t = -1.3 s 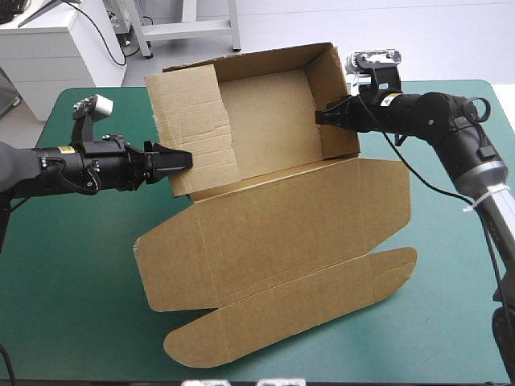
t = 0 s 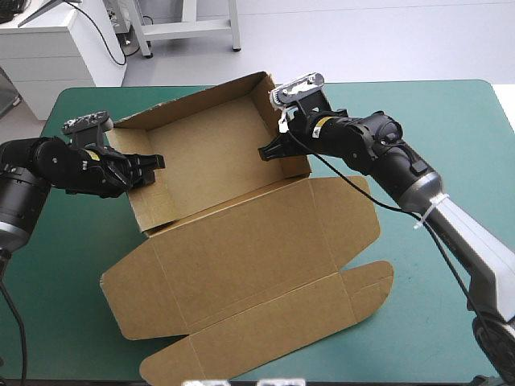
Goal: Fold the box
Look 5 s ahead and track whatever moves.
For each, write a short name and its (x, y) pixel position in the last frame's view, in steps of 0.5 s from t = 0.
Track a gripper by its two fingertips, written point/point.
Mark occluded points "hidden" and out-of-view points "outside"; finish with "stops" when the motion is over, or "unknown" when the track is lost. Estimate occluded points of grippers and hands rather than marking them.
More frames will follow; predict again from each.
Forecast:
brown cardboard box: (241, 233) (243, 238) (246, 250) (249, 264) (252, 270) (260, 269) (266, 272) (269, 273) (274, 273) stops
left gripper: (146, 181)/(139, 182) (141, 187)/(135, 188) (157, 190)/(151, 190) (176, 191)/(170, 191) (190, 191)/(184, 190) (199, 194)/(193, 193) (209, 201)/(199, 199) (218, 198)/(201, 194) (221, 173)/(203, 169) (186, 145)/(163, 139) (133, 197)/(115, 180)
right gripper: (281, 156)/(287, 154) (285, 161)/(291, 158) (296, 174)/(303, 172) (309, 189)/(315, 188) (318, 196)/(324, 196) (323, 197)/(329, 196) (323, 200)/(333, 199) (322, 201)/(340, 197) (326, 181)/(345, 177) (328, 162)/(347, 158) (328, 159)/(347, 155)

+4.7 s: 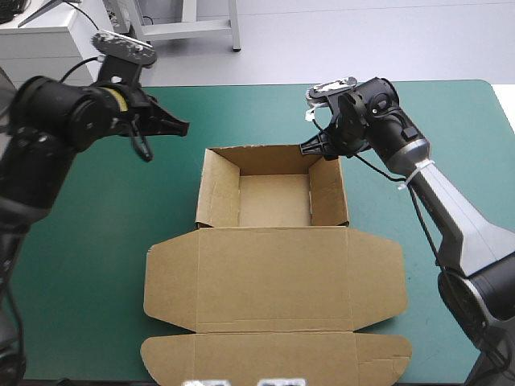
brown cardboard box: (275, 273) (275, 273) (275, 273) (274, 272) (277, 272) (314, 262) (394, 233) (417, 234) (435, 235) stops
left gripper: (165, 135)/(138, 129) (115, 238)/(101, 215) (115, 320)/(106, 293) (119, 331)/(109, 303) (122, 339)/(112, 311) stops
right gripper: (329, 159)/(348, 155) (328, 159)/(347, 156) (331, 166)/(351, 163) (327, 187)/(347, 184) (326, 202)/(342, 200) (364, 191)/(370, 190) (459, 172)/(465, 173) (490, 171)/(494, 174) (506, 180)/(510, 180) (468, 238)/(485, 224) (425, 322)/(436, 301)

